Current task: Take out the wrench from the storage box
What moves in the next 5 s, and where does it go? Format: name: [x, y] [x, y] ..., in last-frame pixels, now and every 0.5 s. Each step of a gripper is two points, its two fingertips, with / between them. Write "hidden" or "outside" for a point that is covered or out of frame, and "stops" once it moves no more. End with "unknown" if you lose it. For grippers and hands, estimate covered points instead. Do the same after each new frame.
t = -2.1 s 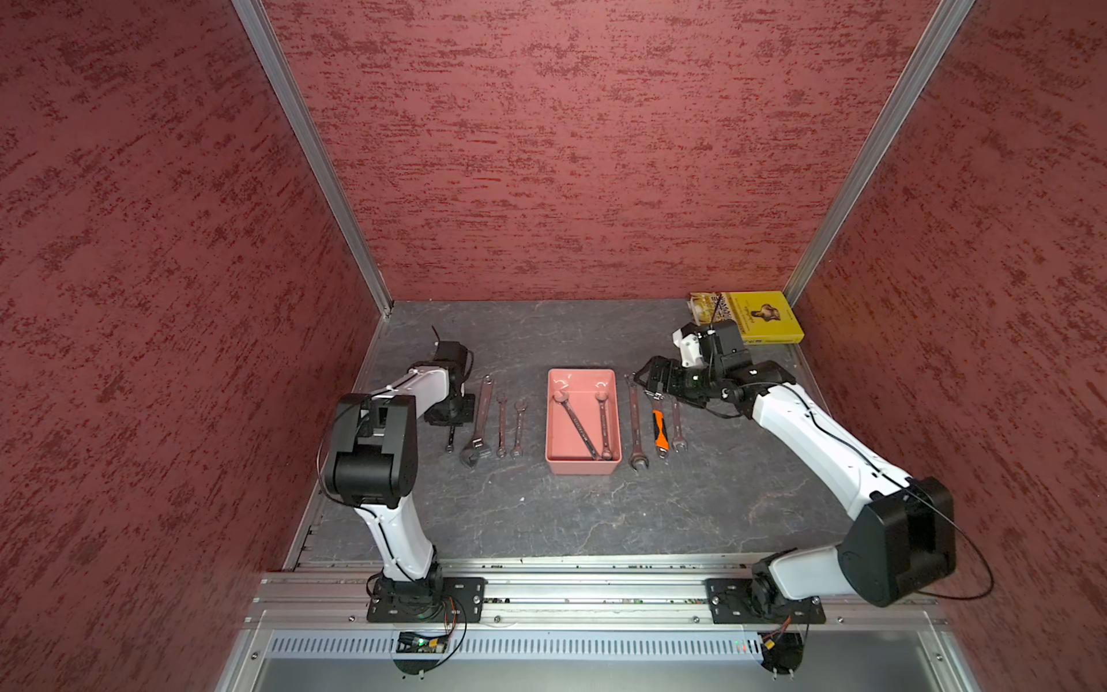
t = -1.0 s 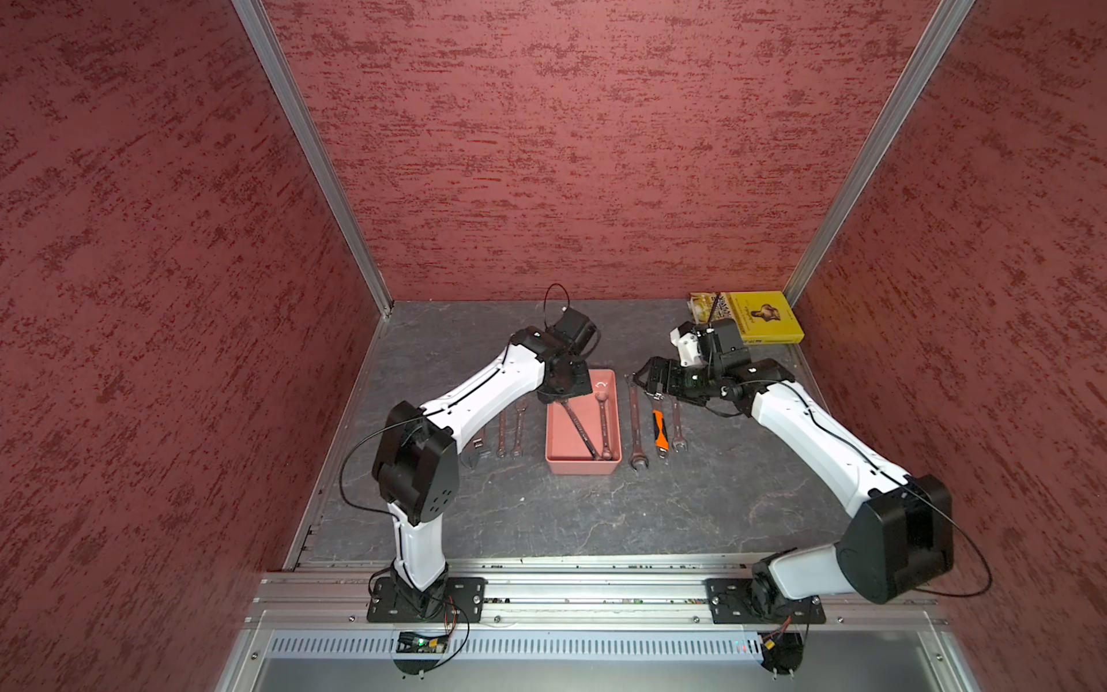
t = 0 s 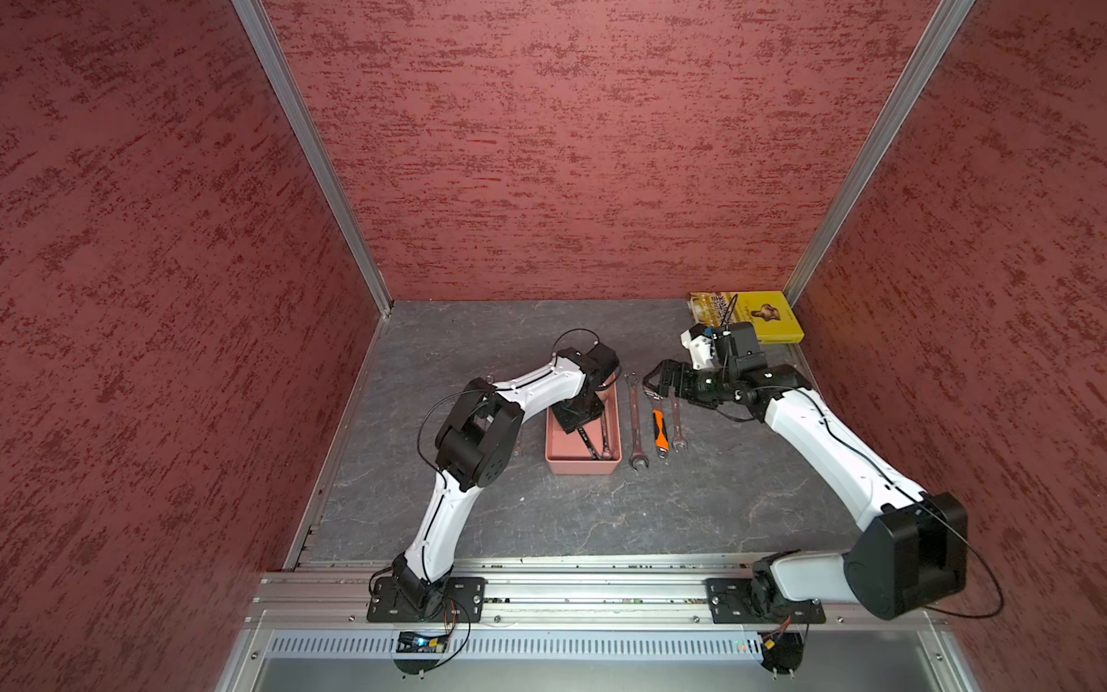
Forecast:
robot's left gripper: [568, 428]/[584, 420] [573, 427]/[581, 422] [575, 425]/[580, 422] [579, 419]/[585, 416] [582, 413]/[587, 411] [580, 413]/[592, 407] [577, 423]/[590, 417] [578, 427]/[584, 423] [578, 426]/[583, 424] [579, 420]/[584, 417] [581, 410]/[586, 407]

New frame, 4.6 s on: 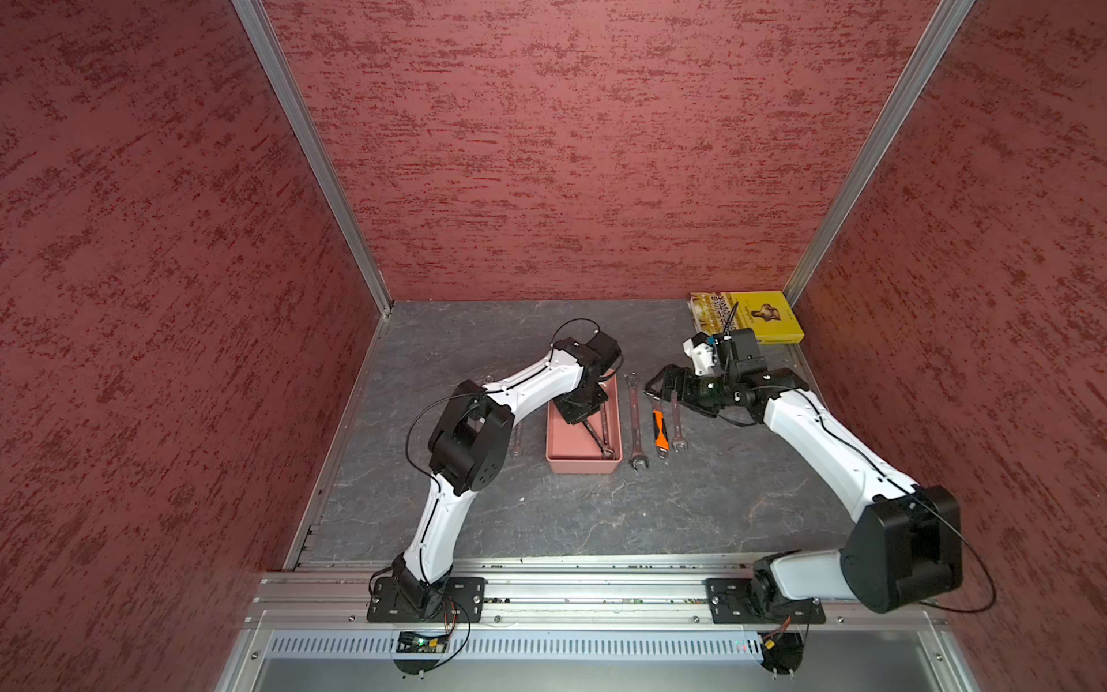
long steel wrench: [586, 424] [589, 421] [585, 425] [581, 427] [581, 427] [581, 427] [582, 427] [587, 425] [575, 426] [549, 428] [524, 431]
robot's left gripper: [579, 418]/[584, 415] [581, 409]/[586, 406] [577, 401]/[579, 400] [576, 407]/[589, 399] [577, 425]/[590, 418] [575, 431]/[585, 426] [578, 429]/[584, 426] [582, 422]/[587, 419] [585, 411]/[590, 408] [567, 398]/[573, 395] [512, 412]/[518, 409]

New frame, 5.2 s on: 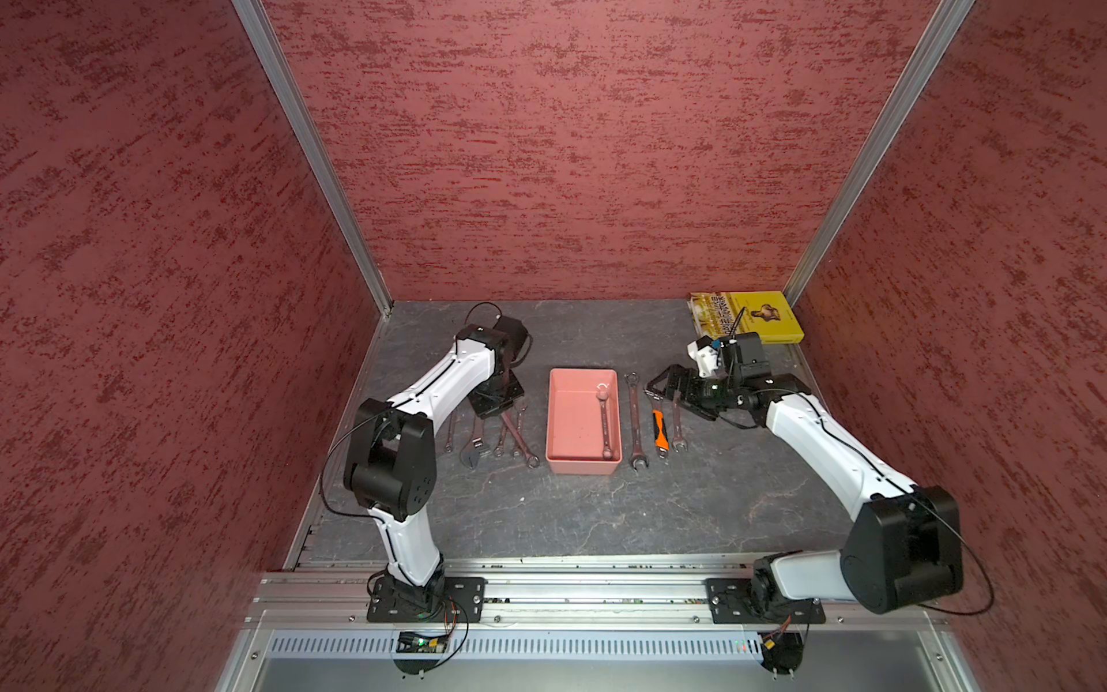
long steel wrench: [514, 432] [515, 432] [516, 432] [519, 432] [522, 430] [528, 427] [537, 425] stops
robot's left gripper: [495, 413]/[498, 412] [484, 410]/[495, 405] [506, 425]/[518, 420] [513, 425]/[519, 422] [516, 423]/[521, 421] [529, 411]/[534, 411] [535, 411]/[544, 412] [523, 394]/[545, 393] [509, 394]/[541, 383] [518, 397]/[552, 383] [521, 397]/[553, 381]
robot's right gripper: [648, 386]/[677, 402] [650, 383]/[680, 398] [650, 385]/[681, 400] [650, 386]/[681, 401] [650, 386]/[681, 401] [650, 386]/[681, 401] [650, 384]/[681, 399] [607, 380]/[641, 391] [585, 413]/[610, 415] [598, 425]/[617, 425] [598, 425]/[611, 427]

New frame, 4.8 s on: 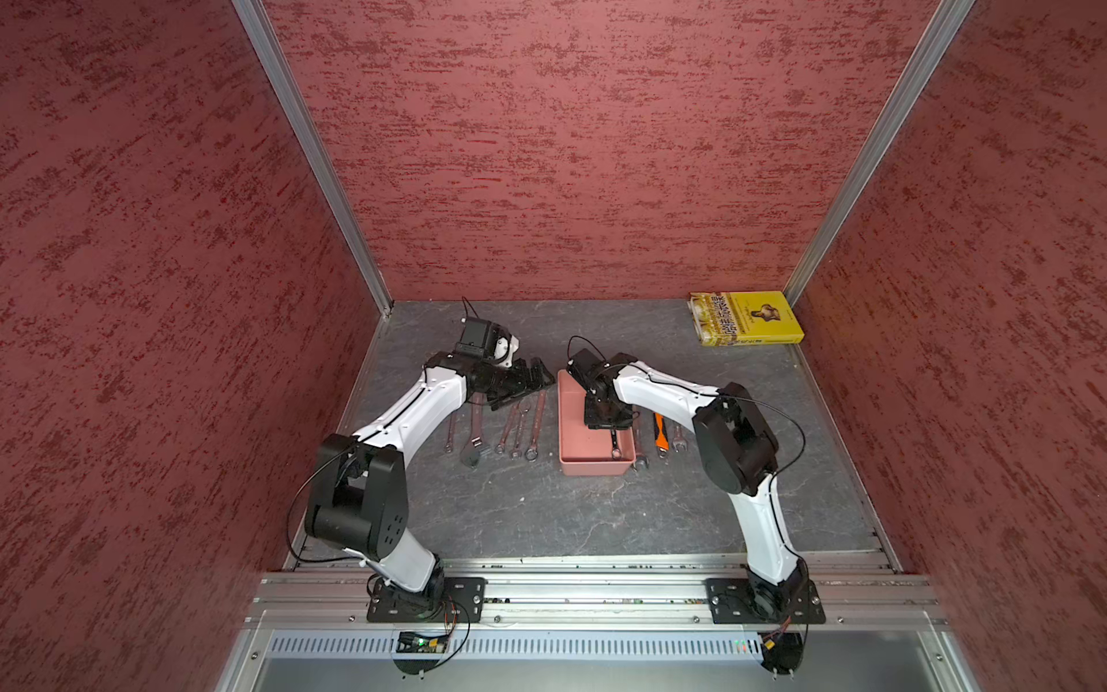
medium steel wrench: [612, 424] [607, 424] [604, 424] [601, 424] [595, 421] [598, 413] [642, 402] [672, 414] [696, 431] [702, 435] [698, 422]
robot's right gripper: [600, 425]/[616, 426] [593, 425]/[606, 426] [594, 421]/[608, 422] [593, 425]/[602, 426] [594, 424]/[598, 424] [596, 411]/[601, 411] [631, 392]/[636, 393] [690, 406]/[692, 406] [696, 412]/[699, 413] [700, 424]/[707, 426] [696, 405]/[700, 406]

